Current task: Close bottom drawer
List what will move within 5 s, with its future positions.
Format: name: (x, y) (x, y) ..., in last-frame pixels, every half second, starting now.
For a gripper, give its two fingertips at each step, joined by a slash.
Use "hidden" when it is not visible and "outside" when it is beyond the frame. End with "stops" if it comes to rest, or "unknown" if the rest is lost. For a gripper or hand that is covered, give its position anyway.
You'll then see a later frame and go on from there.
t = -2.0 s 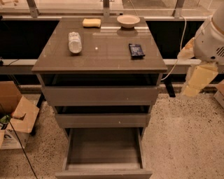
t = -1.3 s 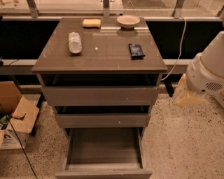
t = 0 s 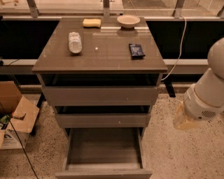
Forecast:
robot gripper with yellow fingers: (174, 122)/(176, 127) (171, 136)/(173, 140) (169, 139)/(172, 143) (168, 143)/(170, 147) (166, 150)/(168, 154) (163, 154)/(166, 158) (162, 156)/(165, 160) (156, 161)/(158, 165) (150, 165)/(152, 169) (148, 166)/(150, 170) (144, 169)/(146, 173)

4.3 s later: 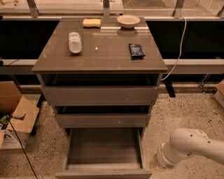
grey bottom drawer: (104, 153) (104, 153) (104, 153) (104, 153) (104, 153) (104, 153) (104, 153) (104, 152) (104, 151) (104, 146) (104, 145)
robot gripper with yellow fingers: (150, 165)/(152, 169) (145, 168)/(147, 172) (141, 171)/(143, 175) (138, 174)/(140, 177) (138, 176)/(140, 178) (138, 177)/(140, 178) (137, 178)/(139, 178) (136, 178)/(138, 178) (134, 178)/(137, 178) (132, 174)/(134, 177) (130, 169)/(132, 172)

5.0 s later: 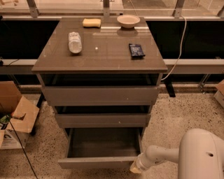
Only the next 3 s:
grey bottom drawer: (104, 145) (104, 142) (105, 138) (105, 138) (105, 136) (105, 133) (105, 130)
robot gripper with yellow fingers: (130, 169)/(132, 172) (130, 167)/(132, 169) (129, 164)/(131, 167) (127, 157)/(128, 160) (127, 151)/(126, 159) (129, 144)/(124, 160) (131, 137)/(122, 162)

